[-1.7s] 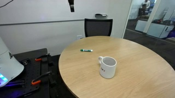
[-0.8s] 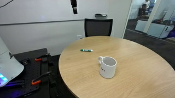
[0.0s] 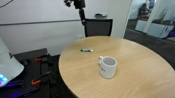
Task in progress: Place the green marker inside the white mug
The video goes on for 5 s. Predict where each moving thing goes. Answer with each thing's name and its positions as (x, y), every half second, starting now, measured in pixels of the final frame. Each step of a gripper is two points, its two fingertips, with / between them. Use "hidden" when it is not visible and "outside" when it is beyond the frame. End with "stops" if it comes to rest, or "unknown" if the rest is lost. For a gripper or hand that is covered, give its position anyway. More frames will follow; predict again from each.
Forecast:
gripper: (85, 25)/(83, 24) (87, 30)/(86, 28) (87, 32)/(87, 29) (86, 34)/(86, 31) (83, 38)/(83, 35) (84, 44)/(85, 40) (85, 49)/(86, 45) (87, 51)/(87, 46) (89, 51)/(89, 48) (89, 50)/(90, 49) (90, 49)/(90, 48)

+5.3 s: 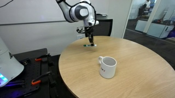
green marker: (90, 45) (93, 40) (93, 37) (95, 36) (99, 35) (101, 35) (106, 39) (111, 44) (113, 50) (112, 61) (109, 66)
gripper: (93, 46)/(93, 45) (96, 40)/(96, 40) (96, 35)/(97, 35) (97, 36)/(98, 36) (100, 34)/(102, 34) (101, 33)/(103, 33) (105, 38)/(108, 38) (111, 42)/(114, 42) (113, 49)/(116, 49) (113, 54)/(116, 54) (109, 53)/(119, 53)

